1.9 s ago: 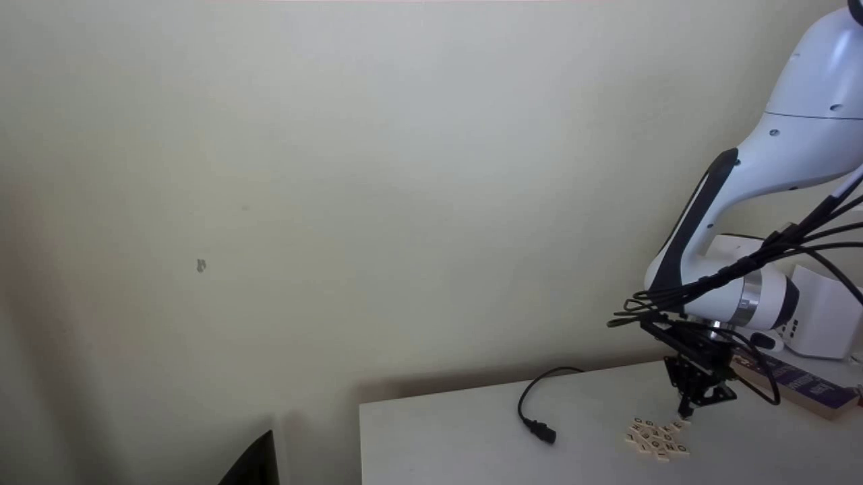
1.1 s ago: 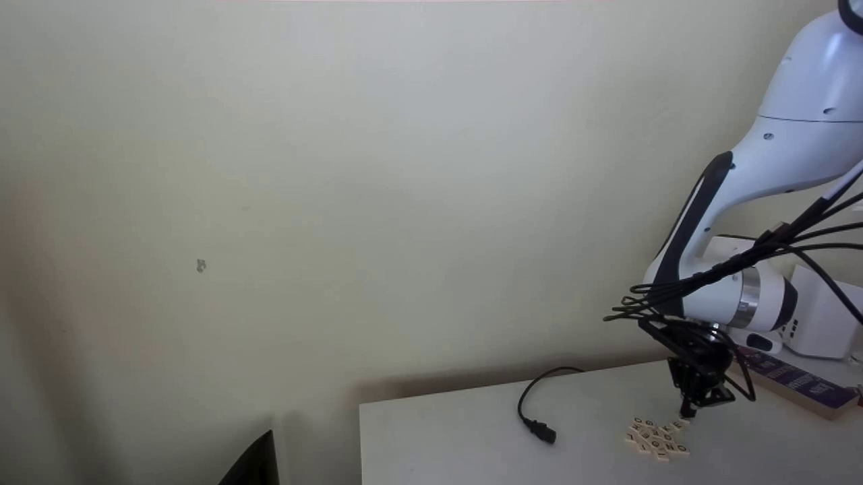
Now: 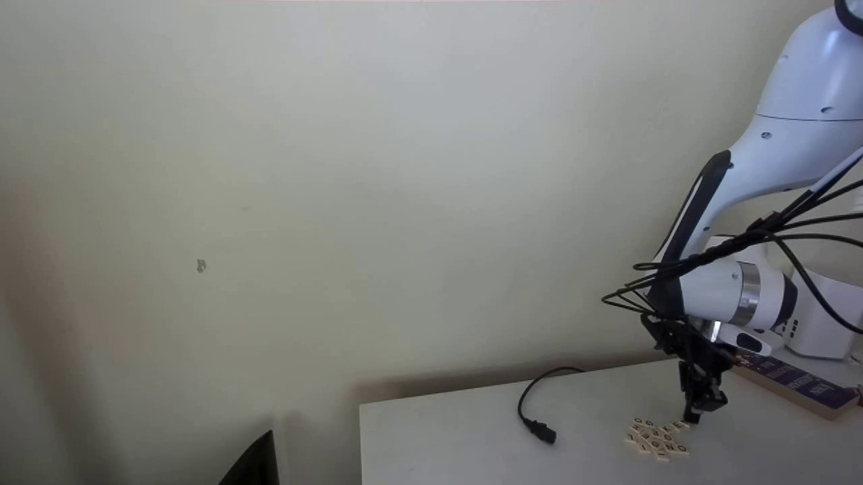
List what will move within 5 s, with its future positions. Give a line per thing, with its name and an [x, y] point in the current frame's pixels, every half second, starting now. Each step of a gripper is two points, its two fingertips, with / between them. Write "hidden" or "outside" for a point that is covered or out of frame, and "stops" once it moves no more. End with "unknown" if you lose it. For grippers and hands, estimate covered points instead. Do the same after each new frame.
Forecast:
gripper: [692, 422]/[692, 422] [692, 422]/[692, 422] [692, 426]/[692, 426] [691, 429]/[691, 428] [692, 428]/[692, 428] [697, 419]/[697, 419] [682, 414]/[682, 414] [679, 426]/[678, 426] [678, 436]/[677, 435] [673, 440]/[673, 440] [659, 434]/[658, 434]

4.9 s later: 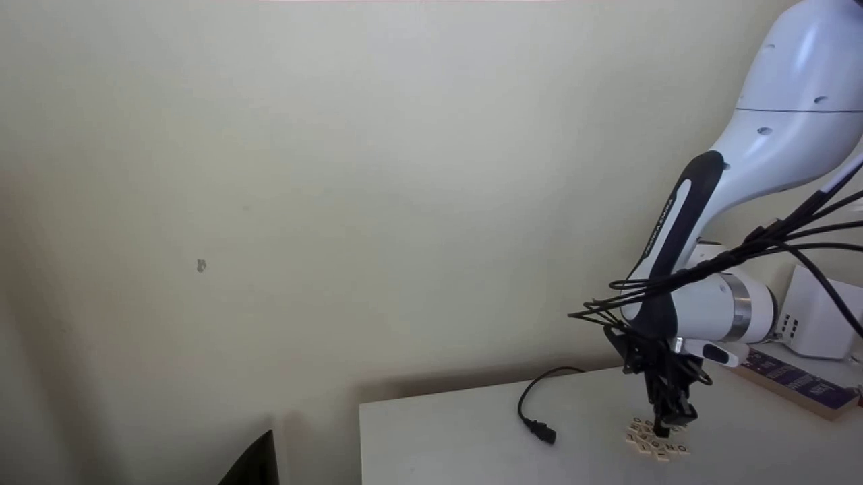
cream letter tile: [634, 427] [625, 425] [613, 424] [603, 423] stops
cream letter tile: [643, 430] [635, 426] [623, 424] [612, 423] stops
cream letter tile: [653, 432] [645, 430] [634, 428] [626, 426] stops
cream letter tile: [638, 420] [637, 419] [635, 418] [634, 416] [634, 416] [634, 416] [634, 416] [632, 416] [623, 417] [617, 418] [616, 418]
cream letter tile: [649, 424] hidden hidden [647, 422] [647, 422] [647, 422] [647, 422] [645, 422] [637, 423] [630, 424] [630, 424]
gripper: [661, 435]/[660, 435] [651, 431]/[651, 431] [637, 425]/[636, 424] [624, 424]/[624, 424] [628, 424]/[628, 424] [627, 411]/[627, 411] [640, 414]/[640, 414] [638, 415]/[638, 415] [630, 417]/[630, 416] [623, 420]/[622, 419] [623, 421]/[623, 421]

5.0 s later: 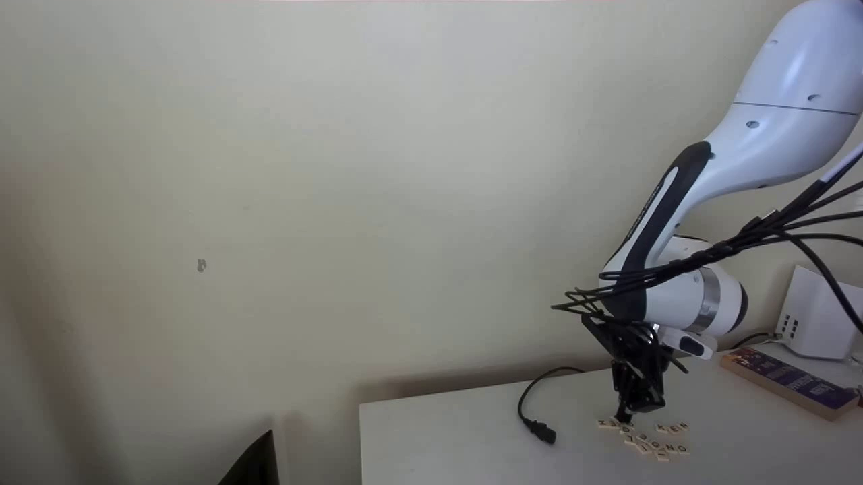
gripper: [623, 421]/[623, 421] [634, 417]/[634, 417] [642, 413]/[642, 413] [655, 415]/[655, 415] [656, 414]/[656, 414] [657, 414]/[657, 414] [659, 417]/[659, 417] [659, 418]/[658, 418] [654, 420]/[654, 419] stops

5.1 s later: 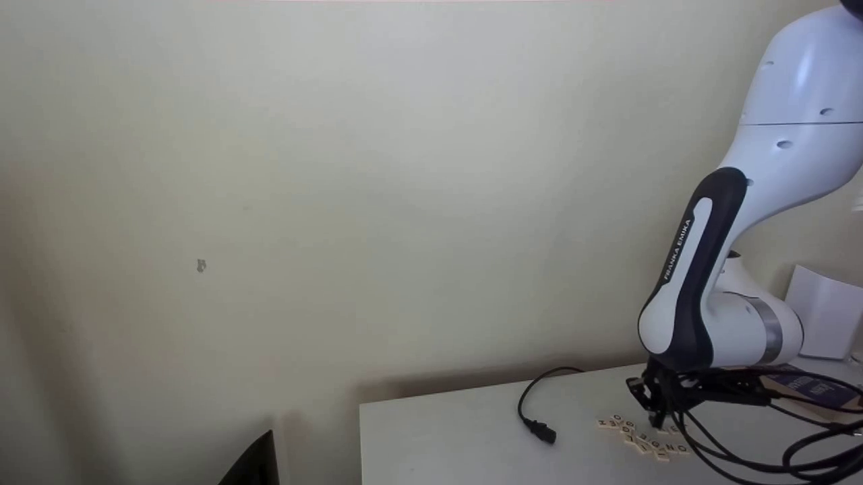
gripper: [654, 424]/[654, 424] [657, 426]/[656, 426] [665, 427]/[664, 427] [671, 429]/[670, 429] [669, 426]/[668, 426] [671, 418]/[671, 418] [683, 418]/[682, 418] stops

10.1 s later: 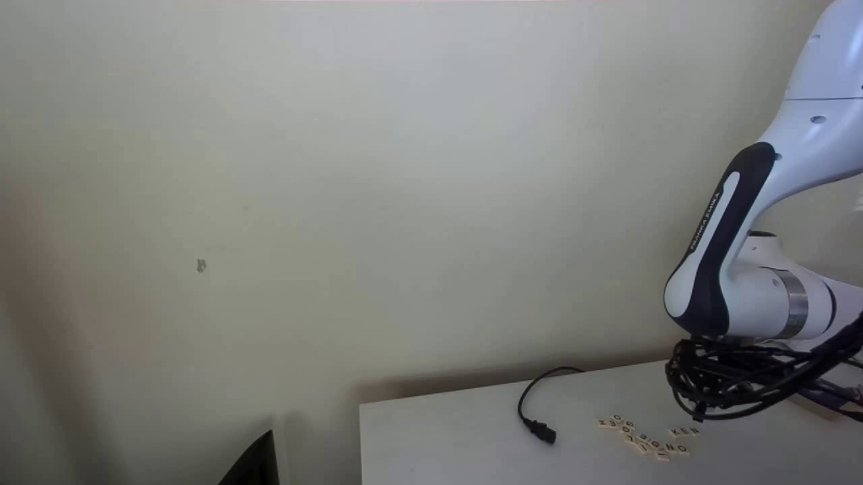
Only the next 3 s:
gripper: [698, 419]/[697, 419] [698, 413]/[697, 413] [695, 406]/[687, 406] [707, 402]/[676, 405] [711, 394]/[670, 401] stops

